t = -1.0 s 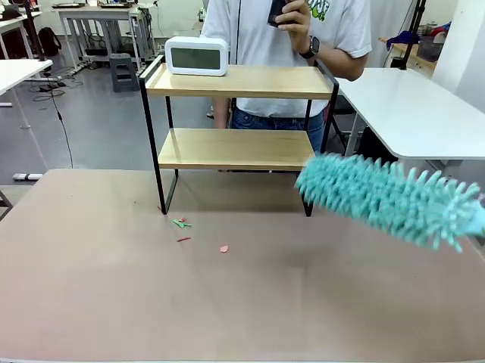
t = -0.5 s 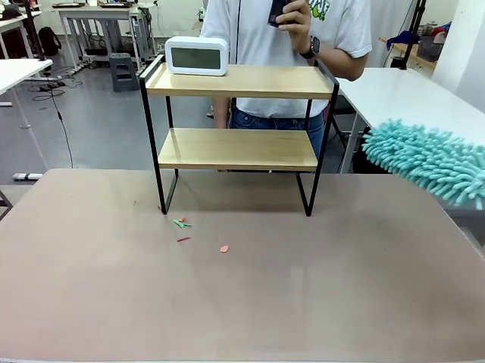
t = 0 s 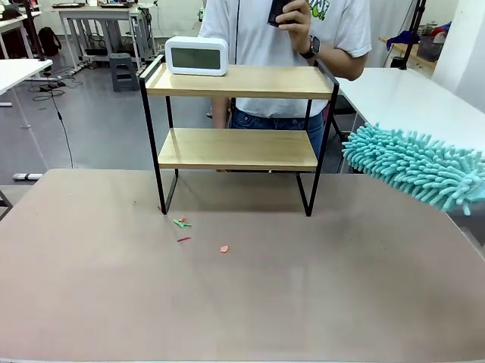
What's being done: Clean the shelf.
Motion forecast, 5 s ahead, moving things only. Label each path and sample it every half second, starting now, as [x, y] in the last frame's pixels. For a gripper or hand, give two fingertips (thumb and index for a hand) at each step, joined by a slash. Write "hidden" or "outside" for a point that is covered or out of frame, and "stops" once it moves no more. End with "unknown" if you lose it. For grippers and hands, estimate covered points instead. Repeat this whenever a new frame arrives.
turquoise microfiber duster: [449, 177] [454, 166] [460, 156] [428, 169] [388, 192] [349, 204] [299, 190] [297, 188] [297, 187] [298, 187] [292, 187]
black cylindrical pen holder: [283, 8] [279, 51] [275, 93] [275, 117] [277, 125] stops
hand on the right: [292, 3]/[285, 1] [286, 42]/[284, 44] [280, 82]/[282, 87] [280, 99]/[271, 105] [297, 115]/[284, 123] [321, 138]/[319, 152] [313, 147]/[309, 161] stops
robot's left gripper: outside outside outside outside/[7, 129] [58, 130]/[89, 157] [110, 145]/[133, 168] [189, 170]/[201, 188] [208, 203]/[220, 215] [209, 219]/[221, 226] [215, 226]/[219, 228] [214, 225]/[217, 226]
robot's right gripper: outside outside outside outside outside [460, 218]/[466, 218] [404, 183]/[409, 180] [401, 177]/[406, 174] [401, 176]/[406, 174] [403, 176]/[407, 173] [397, 176]/[412, 166]

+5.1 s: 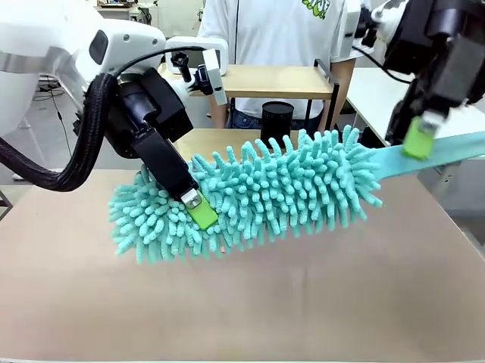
turquoise microfiber duster: [290, 187] [239, 173] [161, 95] [59, 39] [38, 77] [52, 121] [56, 129] [59, 127] [82, 109] [170, 60] [208, 59]
hand on the left: [225, 159]/[222, 170] [224, 159]/[221, 170] [223, 159]/[220, 171] [222, 159]/[219, 171] [181, 139]/[177, 152] [79, 89]/[74, 104] [77, 96]/[69, 100] [93, 107]/[81, 102] [113, 100]/[103, 98] [186, 100]/[187, 109] [214, 105]/[220, 117]
hand on the right: [314, 147]/[310, 162] [312, 149]/[309, 163] [310, 151]/[307, 165] [309, 153]/[306, 166] [308, 153]/[305, 166] [307, 153]/[305, 166] [304, 149]/[301, 163] [299, 146]/[296, 161] [293, 145]/[290, 161] stops
robot's left gripper: [212, 224]/[215, 225] [167, 212]/[172, 215] [139, 178]/[145, 182] [2, 54]/[12, 64] [35, 116]/[35, 124] [65, 138]/[64, 146] [58, 135]/[57, 143] [53, 119]/[51, 157] [61, 119]/[59, 153] [98, 153]/[100, 193] [110, 171]/[114, 208]
robot's right gripper: [389, 167]/[412, 146] [382, 149]/[385, 109] [399, 209]/[395, 171] [392, 208]/[387, 170] stops

